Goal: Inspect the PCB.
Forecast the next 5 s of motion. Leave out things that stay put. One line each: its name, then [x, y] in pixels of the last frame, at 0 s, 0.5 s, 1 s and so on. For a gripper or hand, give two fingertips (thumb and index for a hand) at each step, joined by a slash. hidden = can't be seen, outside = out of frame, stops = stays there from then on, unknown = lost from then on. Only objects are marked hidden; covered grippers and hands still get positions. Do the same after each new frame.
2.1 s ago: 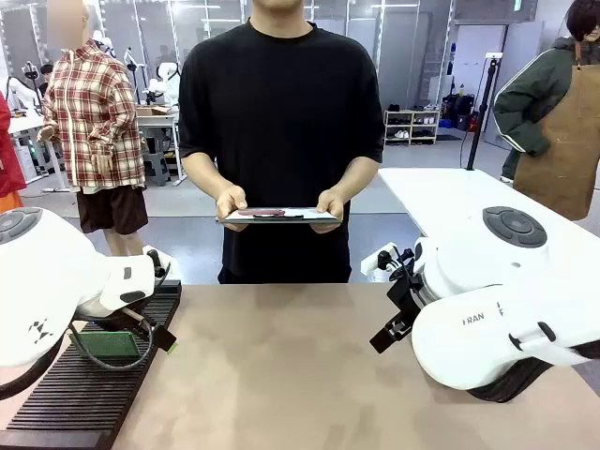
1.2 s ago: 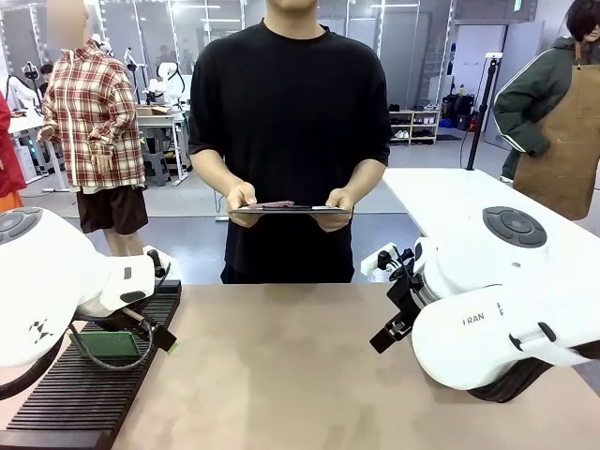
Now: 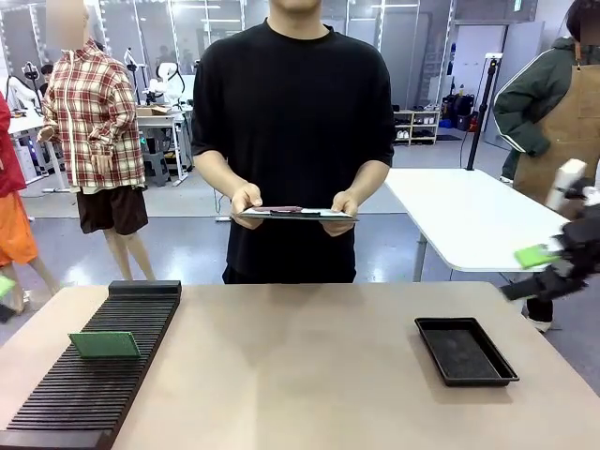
robot's left gripper: [6, 294]/[14, 317] outside outside outside outside [12, 260]/[17, 236] [15, 268]/[29, 239] [18, 292]/[42, 256] [38, 329]/[59, 289] [62, 345]/[81, 308] [82, 350]/[87, 340]
robot's right gripper: [505, 293]/[520, 260] [573, 312]/outside [588, 314]/outside stops

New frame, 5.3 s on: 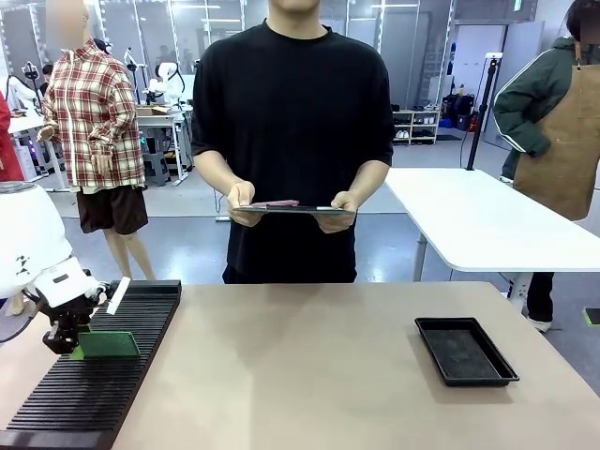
green circuit board: [105, 344] [106, 342] [102, 316] [103, 293] [100, 286] [133, 262] [168, 245] [180, 258] [185, 263] stops
clipboard with white paper: [294, 210] [279, 211] [280, 212] [289, 212] [293, 212] [298, 216] [302, 220] [304, 221] [301, 220] [305, 211] [311, 208]
pink pen: [276, 203] [261, 207] [261, 210] [269, 209] [272, 209] [279, 215] [282, 219] [287, 221] [284, 220] [285, 209] [291, 205]
hand on the left: [245, 204]/[255, 216] [235, 207]/[247, 219] [236, 210]/[247, 222] [242, 209]/[252, 222] [244, 210]/[253, 223] [253, 209]/[254, 225] [258, 210]/[255, 227] [255, 210]/[254, 225] [252, 209]/[250, 224] [256, 203]/[257, 220] [230, 211]/[246, 222]
hand on the right: [334, 205]/[320, 217] [316, 201]/[311, 219] [316, 202]/[312, 222] [320, 202]/[316, 220] [323, 202]/[318, 220] [330, 205]/[326, 225] [336, 206]/[332, 228] [338, 208]/[335, 226] [333, 206]/[331, 224] [335, 200]/[329, 218] [342, 198]/[332, 215]
robot's left gripper: [76, 357]/[87, 336] [85, 349]/[86, 347] [81, 325]/[81, 324] [79, 306]/[79, 306] [84, 307]/[85, 306] [120, 293]/[120, 293] [174, 270]/[174, 271] [182, 282]/[182, 283] stops

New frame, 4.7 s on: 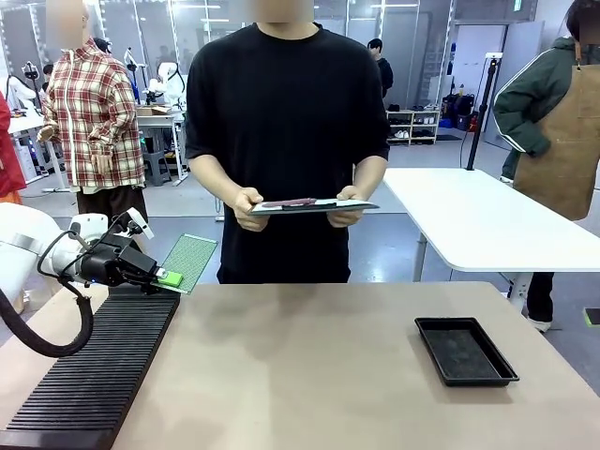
green circuit board: [186, 263] [186, 263] [186, 263] [186, 263] [186, 264] [187, 264] [199, 250] [221, 230] [245, 208] [269, 186] [280, 180]
clipboard with white paper: [310, 205] [311, 210] [328, 210] [333, 213] [327, 217] [324, 217] [342, 219] [346, 220] [346, 220] [346, 220] [320, 220]
pink pen: [289, 202] [292, 207] [309, 206] [313, 212] [310, 217] [311, 218] [333, 220] [336, 221] [333, 221] [330, 222] [302, 221]
hand on the left: [260, 200]/[263, 217] [210, 218]/[235, 226] [186, 228]/[223, 238] [187, 238]/[215, 246] [189, 243]/[210, 247] [189, 243]/[210, 246] [206, 230]/[219, 231] [223, 211]/[231, 214] [239, 192]/[242, 197] [256, 173]/[254, 181] [260, 174]/[263, 181]
hand on the right: [338, 196]/[330, 215] [345, 199]/[333, 215] [360, 200]/[348, 218] [359, 199]/[352, 221] [351, 197]/[347, 220] [348, 197]/[345, 216] [365, 200]/[361, 218] [369, 202]/[365, 220] [371, 205]/[367, 222] [372, 207]/[368, 224] [351, 207]/[350, 223]
robot's left gripper: [183, 283]/[183, 283] [183, 283]/[183, 283] [183, 283]/[183, 283] [182, 283]/[183, 283] [182, 283]/[183, 283] [180, 279]/[185, 287] [170, 271]/[183, 292] [168, 272]/[183, 294] [166, 273]/[181, 296] [166, 273]/[181, 296] [138, 218]/[159, 247]

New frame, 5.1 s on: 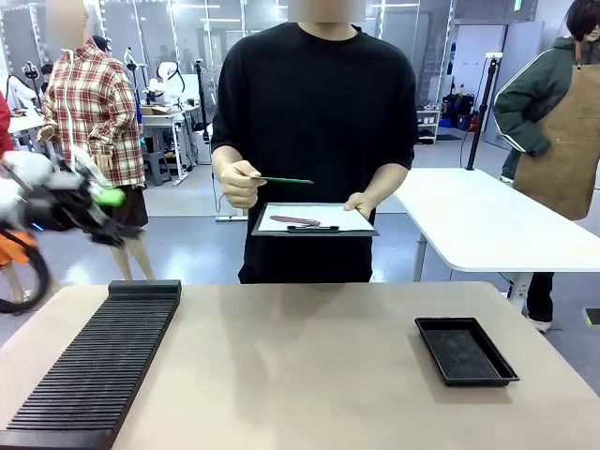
green circuit board: [281, 179] [289, 186] [288, 174] [287, 186] [292, 182] [300, 166] [326, 143] [367, 178] [357, 219] [359, 219] [366, 228]
clipboard with white paper: [313, 219] [311, 221] [308, 223] [304, 224] [301, 224] [300, 225] [322, 219] [329, 221] [328, 230] [335, 231] [340, 233]
pink pen: [295, 220] [292, 223] [290, 225] [284, 226] [281, 227] [280, 228] [307, 222] [314, 222] [310, 232] [316, 232] [320, 234]
hand on the left: [260, 175]/[264, 182] [262, 178]/[271, 188] [260, 172]/[269, 183] [261, 178]/[269, 185] [264, 175]/[273, 178] [267, 166]/[280, 166] [315, 165]/[333, 165] [351, 178]/[364, 187] [348, 207]/[345, 222] [351, 208]/[347, 223] [357, 216]/[352, 231]
hand on the right: [346, 207]/[345, 223] [343, 208]/[342, 224] [341, 209]/[340, 225] [337, 208]/[338, 225] [335, 208]/[336, 225] [334, 207]/[335, 224] [349, 203]/[349, 219] [357, 203]/[356, 221] [355, 207]/[354, 225] [357, 209]/[356, 226] [362, 216]/[361, 233]
robot's left gripper: [115, 193]/[136, 227] [10, 176]/[22, 217] outside stops
robot's right gripper: [592, 316]/outside [592, 316]/outside [592, 316]/outside [592, 316]/outside [592, 316]/outside [592, 316]/outside [592, 316]/outside [592, 316]/outside [574, 294]/outside [470, 272]/[485, 215] [407, 259]/[411, 204]

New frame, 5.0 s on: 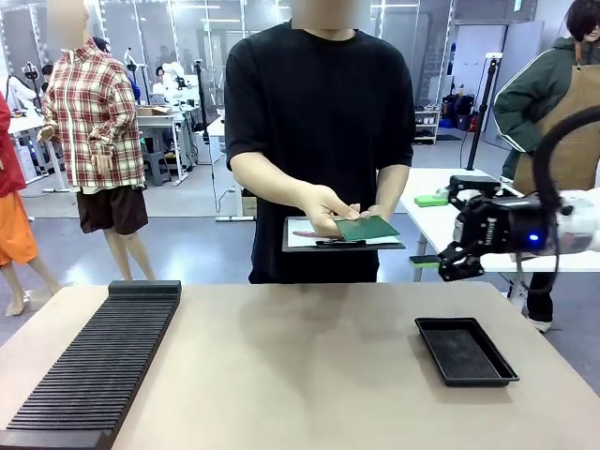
clipboard with white paper: [340, 233] [344, 232] [344, 231] [342, 232] [342, 232] [341, 233] [340, 234] [338, 235] [332, 237] [326, 242] [328, 236]
pink pen: [320, 234] [320, 233] [319, 233] [317, 233] [316, 235] [316, 237] [315, 238] [315, 240] [311, 243] [309, 249] [307, 244]
hand on the left: [357, 216]/[352, 231] [360, 214]/[354, 229] [359, 214]/[353, 230] [355, 217]/[351, 233] [355, 217]/[350, 233] [355, 217]/[350, 234] [356, 217]/[350, 234] [356, 217]/[350, 234] [352, 197]/[353, 252] [335, 201]/[339, 238] [292, 209]/[299, 224]
hand on the right: [362, 216]/[361, 233] [365, 214]/[364, 232] [365, 214]/[364, 232] [362, 216]/[361, 233] [361, 216]/[360, 233] [361, 216]/[360, 233] [360, 216]/[359, 234] [359, 217]/[358, 234] [349, 217]/[351, 234] stops
robot's right gripper: [407, 259]/[411, 204] [374, 262]/[372, 210] [359, 235]/[359, 231] [358, 236]/[358, 227] [355, 234]/[355, 232] stops

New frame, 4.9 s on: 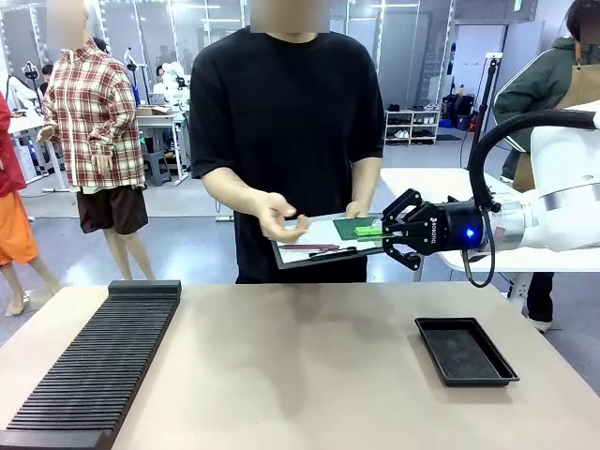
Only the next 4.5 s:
green circuit board: [364, 229] [365, 229] [370, 230] [429, 264] [459, 302] [463, 327] [457, 337] [454, 345] [455, 349] [457, 353]
clipboard with white paper: [329, 238] [323, 231] [306, 228] [262, 217] [238, 210] [243, 210] [260, 208] [273, 207] [271, 208] [258, 207]
pink pen: [309, 247] [299, 235] [286, 233] [219, 203] [216, 181] [256, 177] [260, 175] [253, 176] [246, 177] [267, 173]
hand on the left: [294, 210]/[305, 227] [285, 211]/[281, 217] [292, 230]/[281, 231] [227, 200]/[217, 201] [222, 182]/[216, 186] [262, 180]/[261, 188] [267, 179]/[266, 188] [259, 180]/[257, 189] [252, 180]/[250, 189] [274, 176]/[273, 186]
hand on the right: [350, 217]/[350, 233] [350, 215]/[348, 232] [339, 215]/[341, 232] [309, 207]/[302, 223] [288, 202]/[274, 214] [285, 199]/[273, 210] [293, 196]/[284, 207] [299, 196]/[296, 207] [299, 197]/[300, 209] [293, 196]/[292, 208]
robot's right gripper: [357, 234]/[357, 233] [357, 234]/[357, 233] [366, 237]/[366, 235] [437, 276]/[436, 274] [464, 328]/[463, 327] [463, 344]/[462, 344] [455, 355]/[454, 355] [471, 357]/[443, 341] [478, 347]/[444, 331] [493, 336]/[452, 321]

